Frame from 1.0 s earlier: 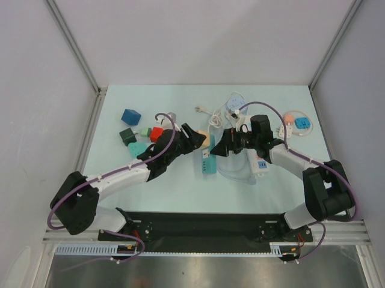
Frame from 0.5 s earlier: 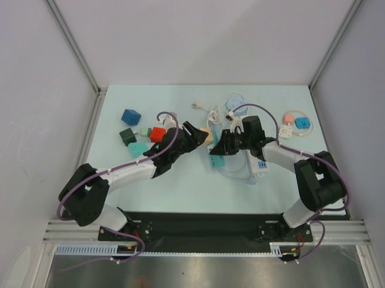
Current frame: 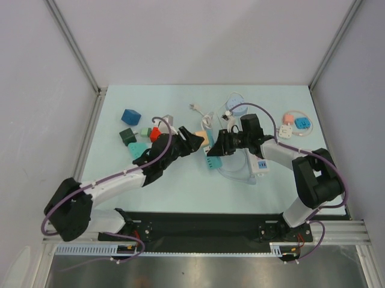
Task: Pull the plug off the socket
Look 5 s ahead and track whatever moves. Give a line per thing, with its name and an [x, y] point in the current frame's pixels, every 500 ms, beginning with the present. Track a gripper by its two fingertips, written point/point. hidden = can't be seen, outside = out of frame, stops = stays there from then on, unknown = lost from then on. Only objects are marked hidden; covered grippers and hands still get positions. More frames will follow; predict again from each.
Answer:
peach cube plug: [202, 139] [190, 148] [195, 147] [196, 146] [201, 143] [197, 151] [177, 153] [151, 146] [143, 146] [138, 146] [142, 135]
teal power strip: [211, 149] [201, 156] [206, 156] [206, 155] [208, 153] [215, 149] [218, 148] [206, 158] [198, 167] stops
robot's left gripper: [193, 142]/[202, 138] [181, 153]/[191, 150] [186, 153]/[196, 151] [186, 150]/[197, 149] [191, 148]/[202, 148] [186, 158]/[197, 159] [164, 157]/[176, 157] [142, 153]/[154, 150] [135, 155]/[146, 149] [132, 155]/[141, 147] [137, 139]/[145, 131]
robot's right gripper: [209, 153]/[212, 153] [200, 161]/[202, 159] [203, 161]/[207, 159] [204, 160]/[207, 158] [207, 158]/[211, 156] [217, 151]/[221, 151] [215, 154]/[219, 154] [205, 162]/[207, 162] [198, 172]/[201, 171] [201, 165]/[210, 155] [211, 155]/[220, 142]

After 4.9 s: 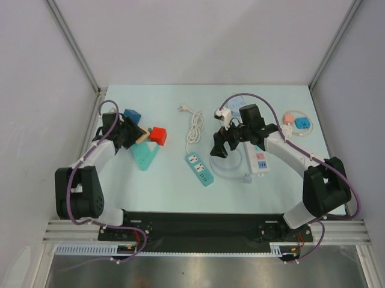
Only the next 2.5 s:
robot's left gripper: [136, 141]/[145, 133] [133, 137]/[146, 127] [136, 140]/[151, 133] [128, 137]/[147, 137] [128, 139]/[149, 142] [127, 139]/[148, 142]
robot's right gripper: [211, 154]/[219, 141] [213, 155]/[222, 142] [241, 135]/[255, 124] [275, 132]/[297, 130] [293, 134]/[317, 140] [294, 137]/[318, 144]

